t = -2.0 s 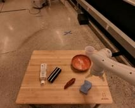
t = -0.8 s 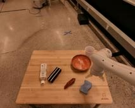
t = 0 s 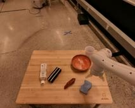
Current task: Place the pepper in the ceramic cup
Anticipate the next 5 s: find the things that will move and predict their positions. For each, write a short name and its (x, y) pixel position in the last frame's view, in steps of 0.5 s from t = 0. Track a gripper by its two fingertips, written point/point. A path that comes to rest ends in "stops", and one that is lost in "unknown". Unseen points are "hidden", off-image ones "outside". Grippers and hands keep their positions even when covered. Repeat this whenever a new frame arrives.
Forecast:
red pepper: (70, 83) (70, 83) (70, 83) (70, 83) (70, 83) (70, 83) (70, 83) (71, 81) (76, 75) (83, 68) (86, 62)
robot's right gripper: (101, 80)/(85, 78) (101, 80)/(85, 78) (96, 82)/(80, 79) (89, 85)/(74, 83) (82, 85)/(67, 83) (76, 85)/(62, 84) (71, 84)/(62, 85) (69, 82)/(68, 82) (73, 76)/(72, 76) (81, 69)/(80, 69) (84, 64)/(83, 64)

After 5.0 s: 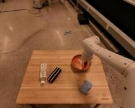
red pepper: (86, 62) (89, 56) (92, 53) (92, 52) (92, 51) (92, 50) (93, 48) (93, 48) (92, 49) (92, 50) (91, 51)
robot's right gripper: (84, 64)/(83, 64) (87, 57)/(87, 57) (90, 54)/(90, 54) (89, 52)/(89, 52) (89, 52)/(89, 52) (91, 49)/(90, 48) (91, 47)/(90, 47) (92, 48)/(89, 47) (95, 50)/(85, 47) (95, 51)/(84, 48) (95, 51)/(84, 47)

